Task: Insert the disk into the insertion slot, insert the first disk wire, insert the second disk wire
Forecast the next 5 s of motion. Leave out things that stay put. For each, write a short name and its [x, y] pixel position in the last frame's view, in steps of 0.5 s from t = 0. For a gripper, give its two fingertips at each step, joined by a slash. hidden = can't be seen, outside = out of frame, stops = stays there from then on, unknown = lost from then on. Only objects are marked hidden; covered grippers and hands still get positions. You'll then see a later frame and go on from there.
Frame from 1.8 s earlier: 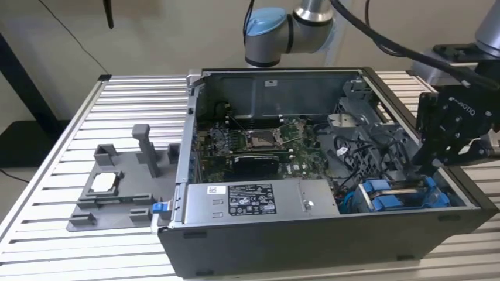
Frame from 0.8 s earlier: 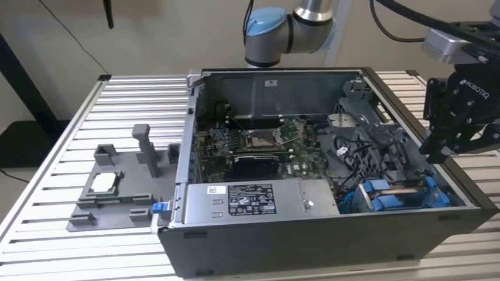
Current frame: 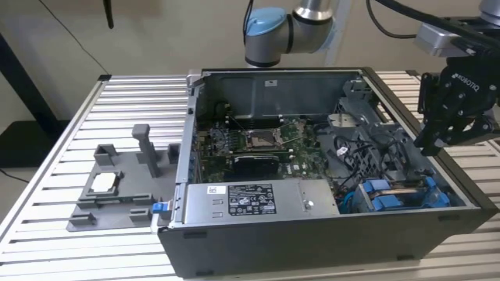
gripper: [420, 147]/[427, 155] [415, 141]/[422, 149] [409, 141]/[415, 148] [399, 141]/[404, 149] [390, 142]/[396, 149] [383, 142]/[388, 149] [381, 142]/[386, 150] [385, 142]/[390, 149] stops

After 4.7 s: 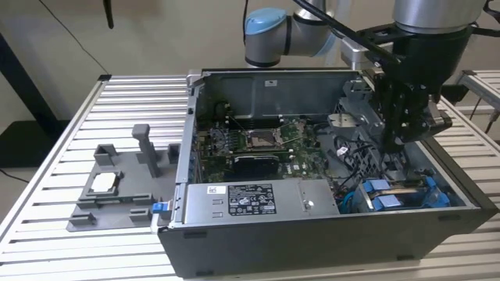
gripper: [387, 144]/[392, 151] [384, 142]/[390, 150] [379, 143]/[385, 150] [373, 145]/[379, 152] [373, 147]/[379, 154] stops

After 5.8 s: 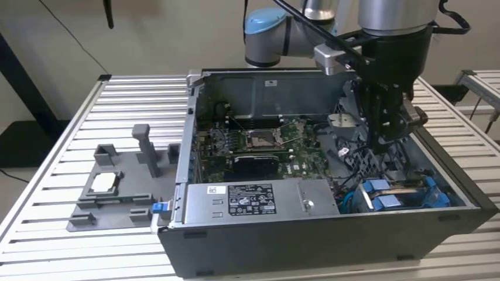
gripper: [373, 147]/[378, 152] [373, 148]/[378, 153] [373, 149]/[378, 154] [374, 150]/[377, 153] [375, 151]/[377, 153] [377, 153]/[379, 155] [379, 156]/[382, 158] [382, 160]/[384, 163] stops

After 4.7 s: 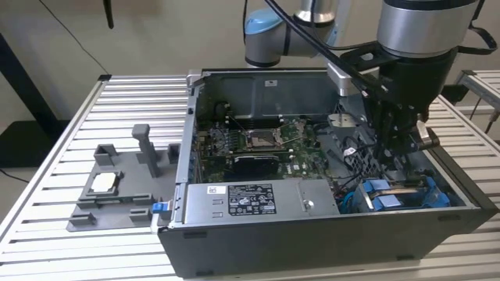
gripper: [380, 158]/[382, 161] [382, 162]/[384, 165] [384, 165]/[386, 168] [388, 167]/[390, 170] [391, 169]/[393, 172] [394, 167]/[396, 170] [394, 168]/[396, 171] stops

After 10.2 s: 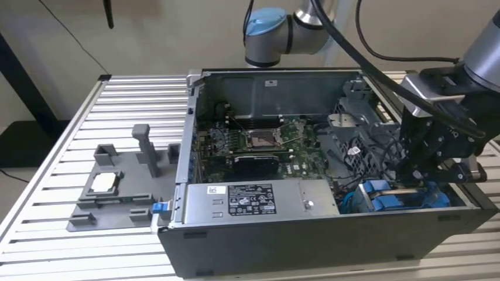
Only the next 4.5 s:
black disk cable: [373, 153] [369, 151] [366, 150] stops
gripper: [400, 172]/[405, 179] [403, 167]/[408, 175] [404, 165]/[409, 173] [404, 161]/[409, 169] [399, 157]/[404, 165] [389, 152]/[393, 159] [384, 148]/[388, 155] [381, 149]/[385, 156] [378, 149]/[383, 156] [376, 148]/[381, 155]

